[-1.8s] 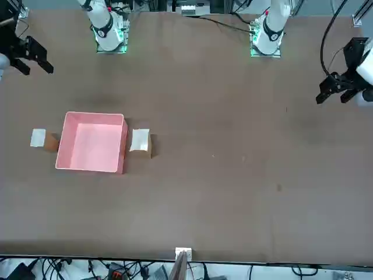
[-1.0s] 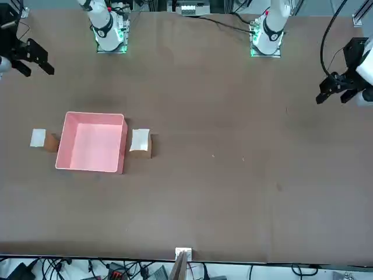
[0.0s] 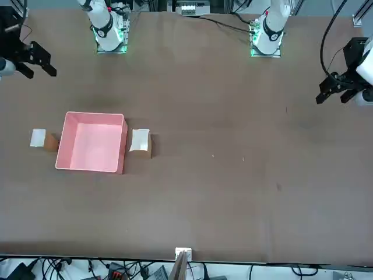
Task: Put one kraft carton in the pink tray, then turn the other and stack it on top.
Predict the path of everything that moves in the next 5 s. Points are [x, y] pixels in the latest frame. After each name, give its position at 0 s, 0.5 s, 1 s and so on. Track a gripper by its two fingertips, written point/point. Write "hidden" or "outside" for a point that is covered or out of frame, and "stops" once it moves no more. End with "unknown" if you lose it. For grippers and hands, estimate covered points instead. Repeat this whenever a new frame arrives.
large kraft carton: [140, 143] [140, 143] [140, 143] [140, 143] [140, 143] [140, 143] hidden hidden hidden [109, 145] [93, 142]
left gripper: [55, 75]/[31, 78] [77, 92]/[56, 95] [100, 108]/[81, 112] [124, 125]/[107, 129] [144, 137]/[129, 140] [155, 142]/[138, 145] [154, 143]/[142, 145] [151, 144]/[143, 146] [140, 144]/[133, 147] [112, 136]/[107, 143] [91, 129]/[87, 138]

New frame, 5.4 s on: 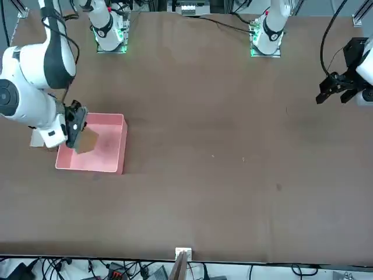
left gripper: [80, 127]/[77, 136] [78, 126]/[75, 135] [79, 128]/[76, 136] [82, 130]/[80, 139] [83, 127]/[81, 141] [84, 125]/[82, 143] [80, 113]/[77, 135] [72, 105]/[67, 128] [54, 107]/[43, 126] [47, 114]/[31, 127] [48, 124]/[32, 134]

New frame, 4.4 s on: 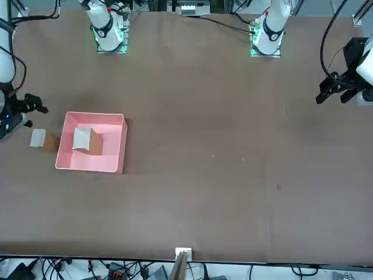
small kraft carton: [44, 141] [44, 141] [44, 141] [44, 141] [44, 141] [44, 142] [39, 136] [42, 125] [51, 125] [61, 125] [69, 128]
left gripper: [47, 111]/[31, 125] [48, 121]/[32, 133] [49, 131]/[32, 140] [51, 136]/[34, 143] [52, 139]/[36, 144] [49, 140]/[37, 144] [42, 131]/[31, 136] [44, 118]/[33, 125] [48, 113]/[39, 123] [56, 115]/[50, 126] [61, 120]/[56, 131]

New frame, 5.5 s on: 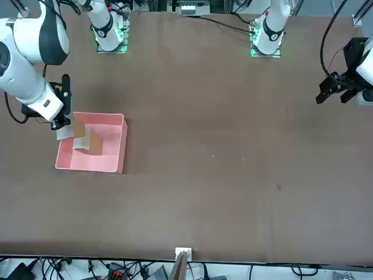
small kraft carton: [71, 128] [70, 131] [73, 132] [75, 134] [80, 138] [87, 141] stops
left gripper: [64, 120]/[58, 129] [62, 121]/[57, 131] [66, 123]/[61, 132] [68, 125]/[63, 134] [71, 125]/[66, 138] [73, 121]/[69, 142] [67, 110]/[61, 136] [54, 104]/[37, 127] [53, 103]/[30, 115] [61, 92]/[37, 91] [65, 92]/[42, 85]

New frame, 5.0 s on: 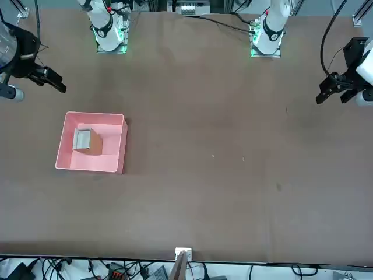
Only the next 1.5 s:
left gripper: [65, 92]/[42, 85] [59, 84]/[35, 81] [53, 79]/[28, 78] [47, 78]/[22, 79]

